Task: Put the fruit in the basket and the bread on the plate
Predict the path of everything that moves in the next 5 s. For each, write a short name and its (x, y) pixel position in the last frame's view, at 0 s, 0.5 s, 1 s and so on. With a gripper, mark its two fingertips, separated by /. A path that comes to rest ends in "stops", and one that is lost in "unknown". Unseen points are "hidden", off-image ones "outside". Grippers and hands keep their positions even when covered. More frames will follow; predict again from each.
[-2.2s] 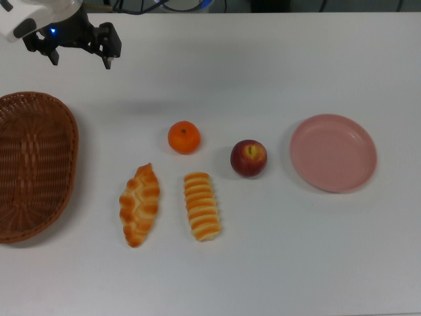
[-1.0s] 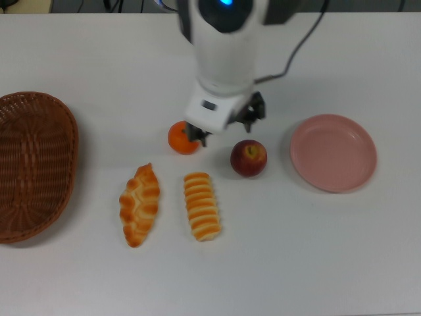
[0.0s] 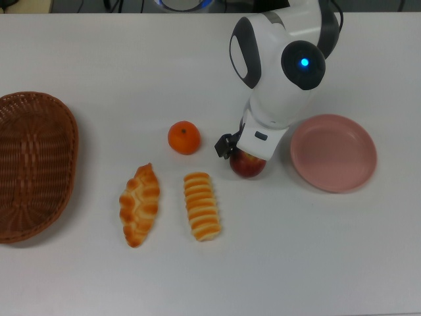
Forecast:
red apple: (248, 159) (246, 161) (243, 162) (191, 165) (88, 150) (2, 138) (7, 146) stops
gripper: (226, 156)/(260, 144) (227, 156)/(255, 147) (226, 157)/(254, 147) (183, 156)/(217, 151) (36, 132)/(75, 141) outside/(14, 129) outside/(25, 135) outside/(26, 135) (85, 161)/(131, 160) (129, 192)/(170, 188) (129, 195)/(154, 192)

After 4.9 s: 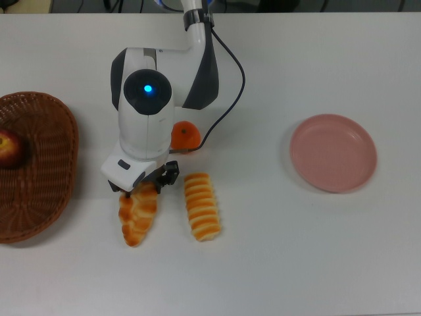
pointed braided bread: (138, 205) (137, 205) (191, 194) (279, 172) (330, 140) (322, 144) (327, 147) stops
orange: (184, 138) (184, 138) (184, 138) (184, 138) (184, 138) (184, 138) (184, 138) (184, 138) (179, 138) (155, 139) (56, 145)
gripper: (126, 194)/(157, 191) (134, 195)/(144, 194) (162, 193)/(170, 192) (278, 159)/(286, 157) (326, 130)/(332, 127) (308, 138)/(334, 132) (212, 140)/(251, 139) (174, 148)/(209, 145) (158, 143)/(191, 138) (148, 143)/(178, 140) (29, 142)/(68, 153)

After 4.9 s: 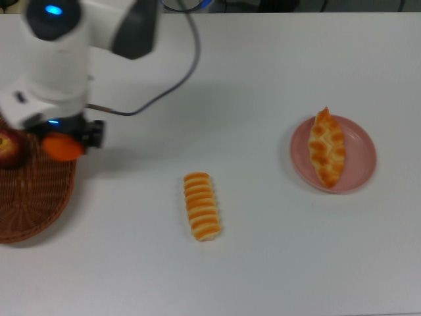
orange: (63, 144) (14, 151) (29, 168) (39, 173) stops
striped bread roll: (202, 206) (202, 206) (202, 206) (202, 206) (202, 206) (202, 206) (202, 206) (213, 204) (260, 176) (314, 137) (329, 127)
gripper: (46, 141)/(84, 150) outside/(32, 159) outside/(35, 159) (50, 161)/(95, 170) (165, 194)/(207, 191) (187, 198)/(218, 195) (195, 199)/(206, 198) (199, 200)/(206, 200) (257, 168)/(264, 167) (313, 124)/(319, 123) (319, 121)/(334, 116)

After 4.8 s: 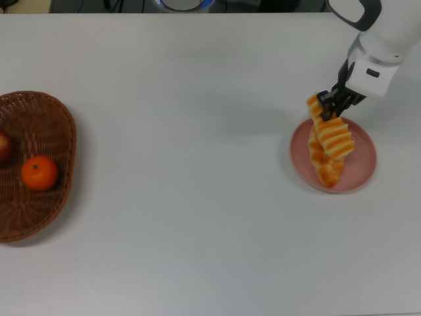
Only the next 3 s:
gripper: (326, 118)/(332, 116) (313, 122)/(339, 114) (296, 115)/(333, 108) (190, 82)/(239, 84) (85, 66)/(133, 75) (66, 63)/(114, 71) (68, 64)/(115, 71)

